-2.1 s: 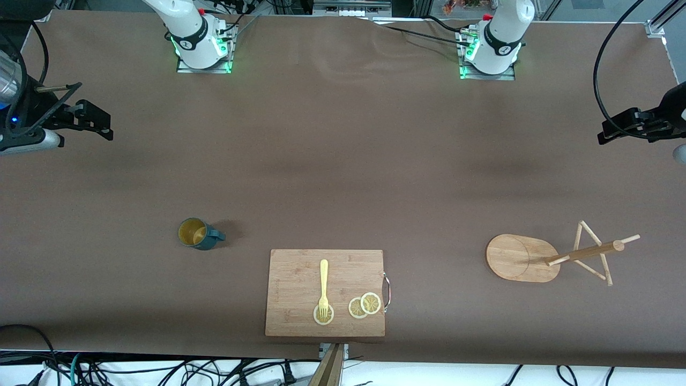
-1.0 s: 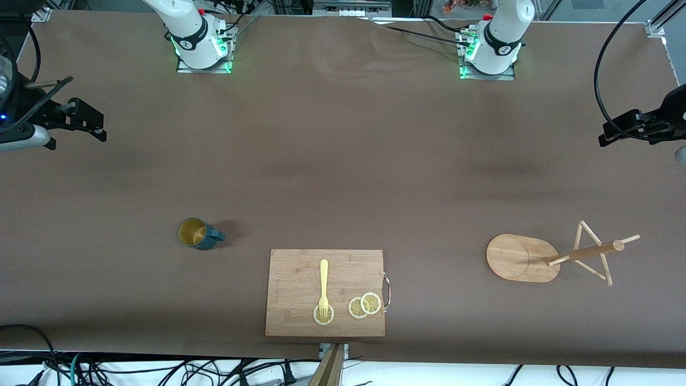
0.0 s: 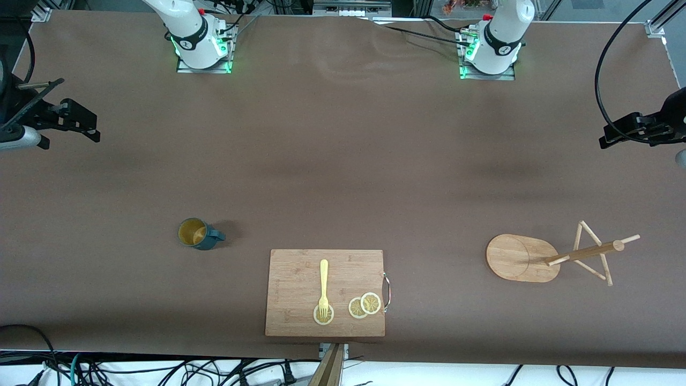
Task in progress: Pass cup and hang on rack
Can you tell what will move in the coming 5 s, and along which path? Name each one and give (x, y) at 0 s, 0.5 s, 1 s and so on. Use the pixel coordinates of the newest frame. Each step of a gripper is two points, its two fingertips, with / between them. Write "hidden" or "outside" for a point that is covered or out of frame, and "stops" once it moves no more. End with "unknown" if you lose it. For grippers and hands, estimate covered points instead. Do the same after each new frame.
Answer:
robot's right gripper: (50, 145)/(97, 138) (51, 145)/(97, 138) (51, 145)/(98, 138) (51, 145)/(98, 138) (52, 143)/(98, 137) (83, 159)/(124, 152) (112, 181)/(147, 175) (134, 216)/(166, 210) (151, 230)/(181, 224) (161, 230)/(186, 226) (168, 230)/(185, 227)

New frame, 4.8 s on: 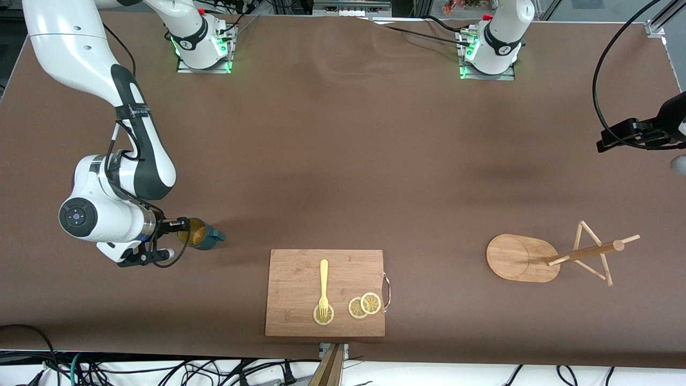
teal mug with yellow interior: (199, 234) (199, 234) (200, 234) (217, 227) (235, 221) (304, 190) (380, 157) (403, 146) stops
robot's left gripper: (600, 147)/(644, 145) (600, 148)/(643, 145) (599, 148)/(643, 145) (603, 149)/(646, 145) (603, 149)/(647, 146) (602, 150)/(646, 147) (593, 151)/(636, 149) (588, 150)/(631, 154) (585, 149)/(623, 168) (554, 145)/(575, 176) (529, 148)/(535, 181)
robot's right gripper: (166, 230)/(185, 227) (171, 231)/(185, 229) (176, 233)/(185, 232) (180, 233)/(181, 233) (210, 222)/(212, 222) (293, 187)/(294, 187) (367, 151)/(368, 151) (392, 139)/(393, 139) (392, 141)/(393, 141) (389, 142)/(393, 142) (386, 142)/(399, 141)

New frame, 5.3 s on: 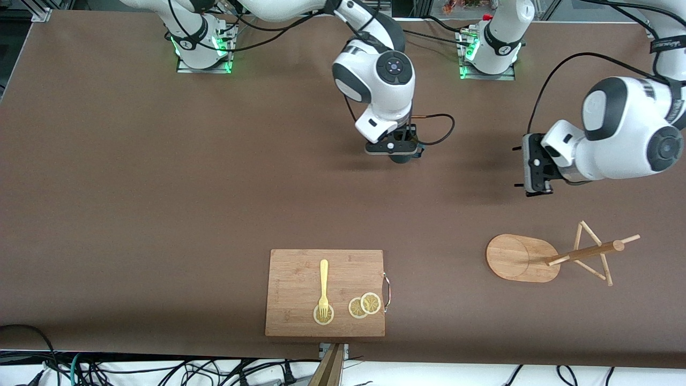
teal mug with yellow interior: (405, 146) (405, 146) (405, 146) (405, 146) (405, 146) (405, 146) (405, 146) (405, 145) (402, 143) (405, 147) (426, 152)
robot's left gripper: (514, 151)/(516, 184) (475, 162)/(471, 191) (449, 164)/(441, 190) (434, 158)/(427, 183) (432, 151)/(426, 175) (421, 143)/(416, 168) (417, 139)/(414, 164) (416, 138)/(412, 162) (412, 145)/(410, 156) (413, 150)/(412, 156) (427, 148)/(428, 154)
robot's right gripper: (378, 145)/(396, 145) (302, 165)/(337, 163) (199, 181)/(236, 183) (108, 168)/(148, 169) (101, 153)/(140, 155) (87, 129)/(128, 129) (88, 129)/(129, 128) (82, 127)/(124, 126) (79, 128)/(123, 126) (74, 129)/(118, 127) (79, 129)/(123, 126)

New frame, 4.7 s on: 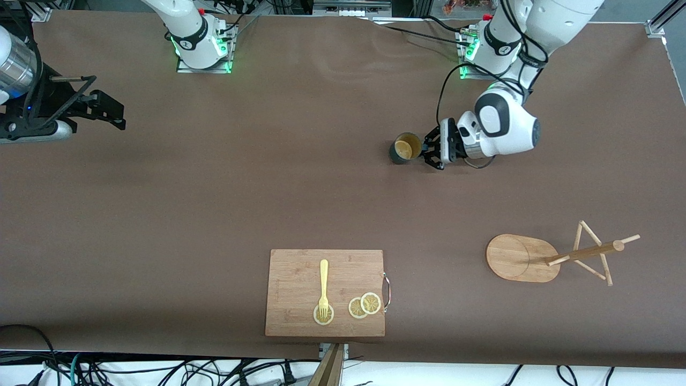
teal mug with yellow interior: (406, 149) (438, 154) (489, 163) (535, 181) (557, 196) (565, 205) (575, 214) (576, 222) (576, 228) stops
robot's left gripper: (415, 149)/(415, 155) (441, 144)/(442, 151) (493, 140)/(494, 146) (537, 155)/(536, 156) (553, 169)/(549, 170) (557, 179)/(552, 179) (569, 189)/(563, 189) (572, 198)/(566, 198) (581, 201)/(564, 202) (596, 176)/(576, 180) (605, 144)/(602, 152)

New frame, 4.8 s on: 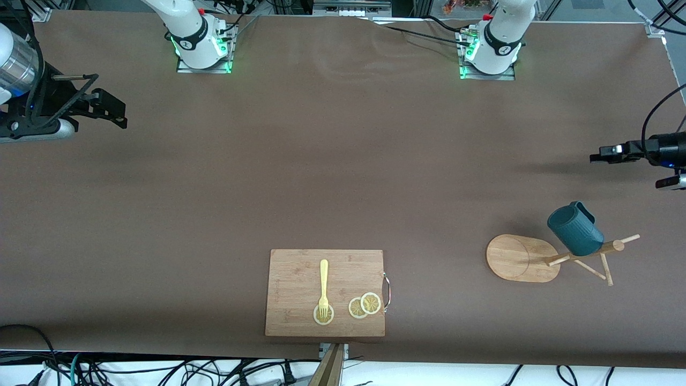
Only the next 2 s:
robot's left gripper: (599, 152)/(589, 159) (595, 141)/(608, 151) (583, 155)/(615, 166) (600, 156)/(644, 167) (590, 141)/(634, 144)

